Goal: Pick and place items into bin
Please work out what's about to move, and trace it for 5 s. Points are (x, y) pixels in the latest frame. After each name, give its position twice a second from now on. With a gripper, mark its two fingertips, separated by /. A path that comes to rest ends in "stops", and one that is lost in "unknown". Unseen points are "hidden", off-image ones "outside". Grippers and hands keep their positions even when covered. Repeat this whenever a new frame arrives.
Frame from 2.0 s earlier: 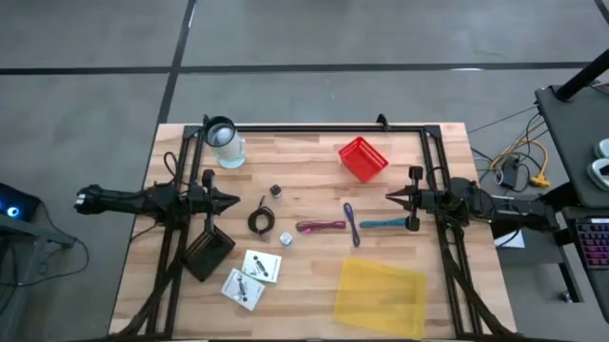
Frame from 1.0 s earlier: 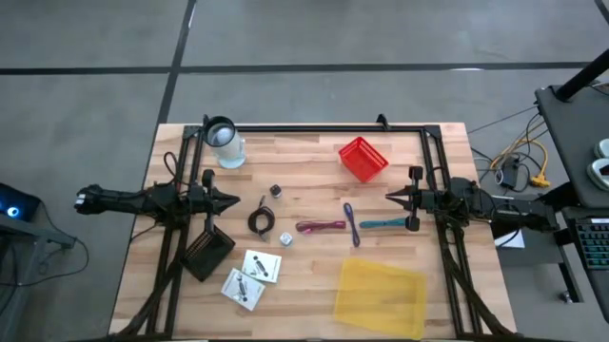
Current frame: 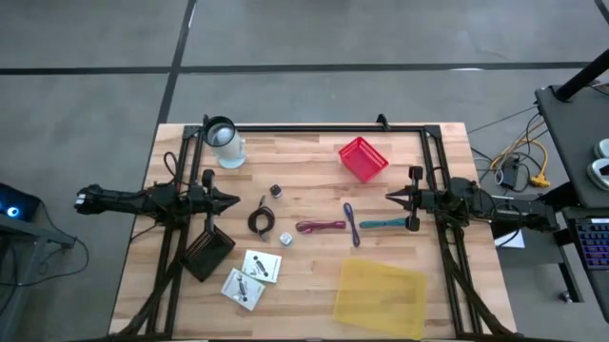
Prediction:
robot's left gripper: (239, 199)/(239, 199) (239, 199)/(239, 199) (239, 199)/(239, 199) (239, 199)/(239, 199) (239, 199)/(239, 199) (239, 199)/(239, 199) (239, 199)/(239, 199) (239, 199)/(239, 199) (238, 195)/(238, 195) (234, 184)/(235, 194) (231, 181)/(233, 192)
robot's right gripper: (385, 197)/(385, 197) (385, 197)/(385, 197) (385, 197)/(385, 197) (385, 197)/(385, 197) (385, 197)/(385, 197) (385, 197)/(385, 197) (384, 196)/(384, 196) (386, 195)/(386, 195) (389, 186)/(389, 185) (388, 189)/(389, 177) (375, 191)/(375, 178)

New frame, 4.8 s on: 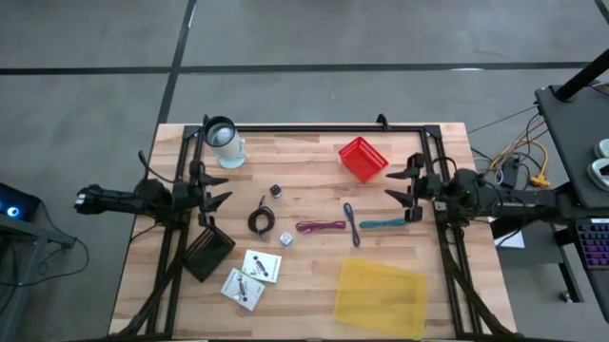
teal bundled cable: (383, 223) (383, 223) (383, 223) (383, 223) (383, 223) (384, 223) (384, 222) (388, 224) (389, 243) (388, 266) (380, 277)
robot's right gripper: (384, 189)/(384, 176) (369, 195)/(369, 183) (373, 211)/(372, 201) (376, 221)/(375, 212) (379, 228)/(379, 218) (380, 228)/(380, 219) (380, 224)/(380, 223) (387, 224)/(387, 223) (377, 243)/(377, 242) (381, 272)/(381, 271) (382, 278)/(382, 276)

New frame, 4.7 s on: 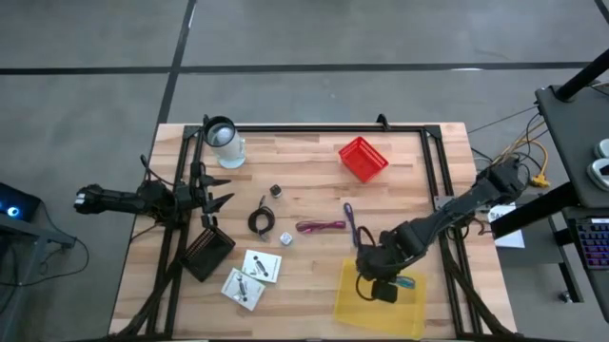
teal bundled cable: (387, 276) (376, 278) (369, 280) stops
purple bundled cable: (352, 224) (352, 224) (352, 224) (352, 224) (352, 224) (352, 224) (352, 224) (352, 224) (354, 224) (359, 221) (364, 219)
robot's right gripper: (381, 277)/(381, 277) (382, 280)/(382, 274) (363, 251)/(364, 243) (347, 206)/(352, 199) (348, 215)/(355, 206) (351, 223)/(358, 215) (351, 226)/(358, 219) (351, 227)/(358, 220) (355, 227)/(358, 223) (357, 226)/(357, 225) (364, 217)/(365, 217)

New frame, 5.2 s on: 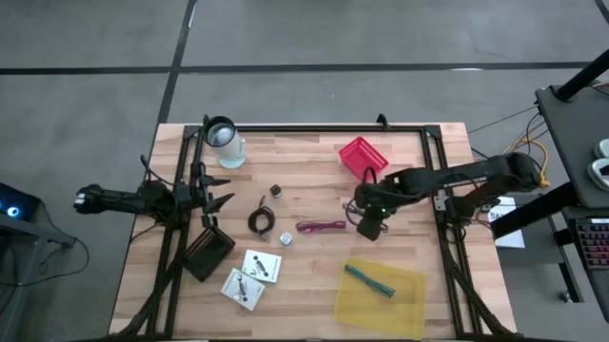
purple bundled cable: (365, 218) (381, 262) (383, 272) (380, 277) stops
magenta bundled cable: (321, 226) (321, 226) (321, 226) (321, 226) (321, 226) (321, 226) (321, 226) (321, 226) (321, 226) (322, 226) (335, 226)
robot's right gripper: (366, 219)/(366, 219) (383, 264)/(383, 264) (385, 273)/(385, 273) (383, 275)/(384, 269) (346, 214)/(348, 207) (327, 219)/(326, 209) (328, 231)/(326, 220) (332, 232)/(330, 222) (335, 229)/(334, 220) (337, 226)/(336, 224) (349, 222)/(349, 221)

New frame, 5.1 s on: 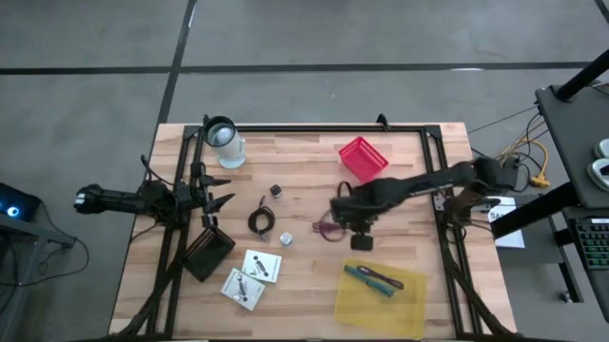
magenta bundled cable: (338, 226) (362, 268) (371, 284) (381, 300) (389, 313) stops
robot's right gripper: (356, 227)/(356, 226) (384, 268)/(384, 268) (394, 283)/(395, 280) (380, 267)/(380, 259) (352, 228)/(353, 222) (322, 233)/(321, 226) (311, 225)/(311, 213) (298, 245)/(294, 229) (289, 245)/(285, 229) stops

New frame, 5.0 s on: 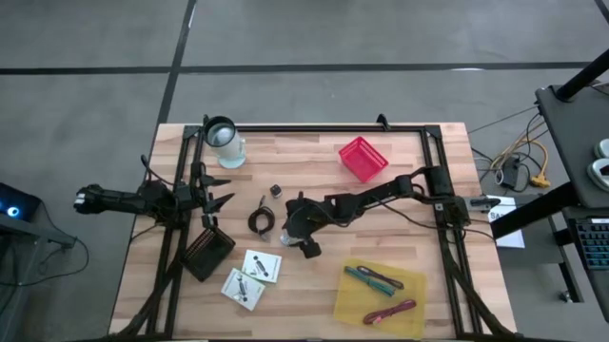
white charger cube: (285, 238) (285, 238) (285, 238) (286, 239) (286, 239) (289, 235) (297, 225) (314, 215) (335, 192) (353, 171) (362, 161)
robot's right gripper: (288, 246)/(283, 231) (289, 248)/(281, 234) (286, 244)/(278, 230) (288, 245)/(281, 234) (288, 244)/(284, 237) (288, 243)/(284, 236) (298, 229)/(295, 222) (310, 220)/(307, 212) (332, 198)/(332, 190) (352, 174)/(354, 167) (362, 162)/(366, 155)

